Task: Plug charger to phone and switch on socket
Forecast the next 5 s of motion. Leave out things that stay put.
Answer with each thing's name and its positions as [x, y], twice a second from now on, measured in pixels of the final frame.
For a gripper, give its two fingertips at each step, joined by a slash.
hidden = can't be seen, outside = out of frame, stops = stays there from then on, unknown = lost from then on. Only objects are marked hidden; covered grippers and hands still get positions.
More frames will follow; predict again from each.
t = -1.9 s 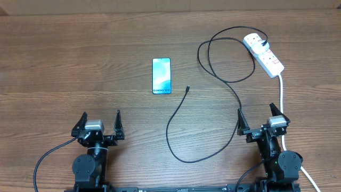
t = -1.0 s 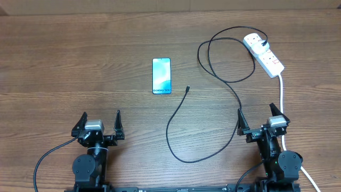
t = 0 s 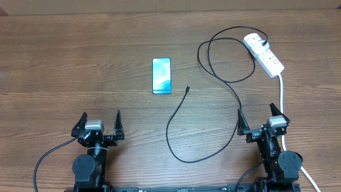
robot's left gripper: [87, 114]/[116, 112] [87, 113]/[116, 112] [103, 103]/[130, 115] [88, 98]/[122, 116] [109, 54]/[137, 70] [118, 65]/[152, 66] [140, 67]/[170, 62] [148, 69]/[174, 65] [146, 72]/[170, 69] [153, 75]/[176, 73] [151, 74]/[174, 73]

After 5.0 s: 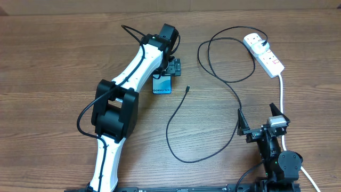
blue-screen Galaxy smartphone: [161, 76] [161, 76] [161, 76] [160, 77] [161, 77] [161, 77] [161, 77] [161, 78] [163, 80] [180, 78] [181, 58]
robot's left gripper: [151, 74]/[174, 73] [152, 76]/[174, 74] [147, 78]/[169, 75] [149, 79]/[170, 78] [153, 80]/[172, 79] [151, 80]/[172, 78] [152, 79]/[171, 78] [153, 80]/[169, 79] [152, 82]/[168, 81] [173, 85]/[187, 78] [179, 63]/[184, 48]

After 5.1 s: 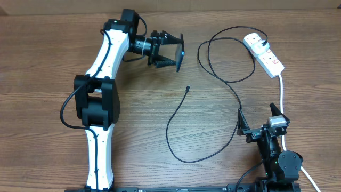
blue-screen Galaxy smartphone: [180, 53] [170, 44] [169, 43] [168, 43] [170, 46] hidden hidden hidden hidden hidden hidden
robot's left gripper: [178, 60]/[182, 43] [169, 52]/[170, 34] [168, 51]/[169, 33] [168, 51]/[169, 33] [168, 53]/[169, 35] [178, 58]/[181, 41] stops
robot's right gripper: [240, 110]/[270, 104] [240, 110]/[270, 104] [235, 131]/[260, 106] [235, 94]/[257, 79] [199, 71]/[227, 71] [170, 52]/[197, 54] [176, 53]/[194, 56] [182, 52]/[196, 55] [183, 52]/[193, 54] [183, 53]/[190, 55] [183, 53]/[188, 54]

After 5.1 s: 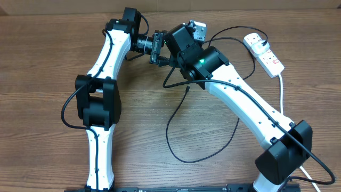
blue-screen Galaxy smartphone: hidden hidden hidden hidden hidden [190, 36] [186, 39] [181, 41] [179, 42] stops
robot's left gripper: [180, 59]/[183, 42] [181, 59]/[184, 42] [181, 60]/[184, 42] [181, 57]/[186, 32] [172, 51]/[175, 31] [173, 49]/[176, 28] [177, 49]/[179, 29] [182, 46]/[184, 33] [182, 45]/[184, 34] [183, 43]/[184, 35] [183, 39]/[183, 39]
robot's right gripper: [183, 53]/[188, 54] [184, 53]/[187, 54] [184, 53]/[186, 54] [186, 52]/[186, 52] [202, 36]/[202, 36] [196, 39]/[196, 39] [194, 41]/[194, 41] [188, 44]/[188, 44] [187, 45]/[187, 45] [187, 45]/[187, 45] [187, 41]/[187, 47]

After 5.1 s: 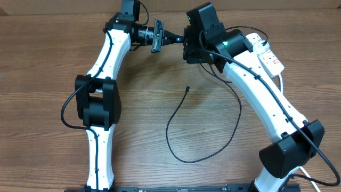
blue-screen Galaxy smartphone: [178, 39] [167, 41] [146, 42] [131, 43] [123, 48] [118, 52] [118, 52] [119, 52] [140, 42] [142, 28] [136, 25]
robot's left gripper: [183, 39]/[183, 39] [166, 34]/[166, 34] [160, 52]/[160, 52] [119, 47]/[119, 47] [117, 50]/[117, 50] [117, 50]/[117, 50] [117, 50]/[117, 50] [117, 51]/[117, 51] [141, 43]/[141, 43] [139, 18]/[139, 18] [134, 16]/[134, 16]
robot's right gripper: [187, 38]/[187, 51] [195, 30]/[209, 54] [192, 58]/[212, 70] [183, 87]/[195, 91] [186, 89]/[194, 92] [186, 93]/[192, 95] [186, 93]/[191, 95] [187, 94]/[187, 94] [183, 88]/[183, 88] [178, 78]/[178, 78] [165, 82]/[165, 82]

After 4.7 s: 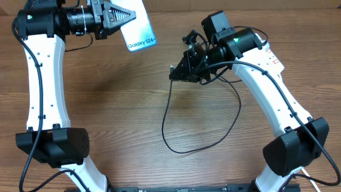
blue-screen Galaxy smartphone: [136, 23] [136, 25] [139, 29] [140, 35] [142, 40] [145, 43] stops
robot's left gripper: [134, 16]/[134, 16] [133, 15]/[133, 15] [140, 27]/[140, 27] [135, 31]/[135, 31] [144, 40]/[144, 40] [146, 41]/[146, 41] [148, 39]/[148, 39] [147, 40]/[147, 40] stops
robot's right gripper: [172, 79]/[172, 79] [163, 83]/[163, 83] [161, 86]/[161, 86] [162, 91]/[162, 91] [155, 90]/[155, 90] [154, 86]/[154, 86] stops

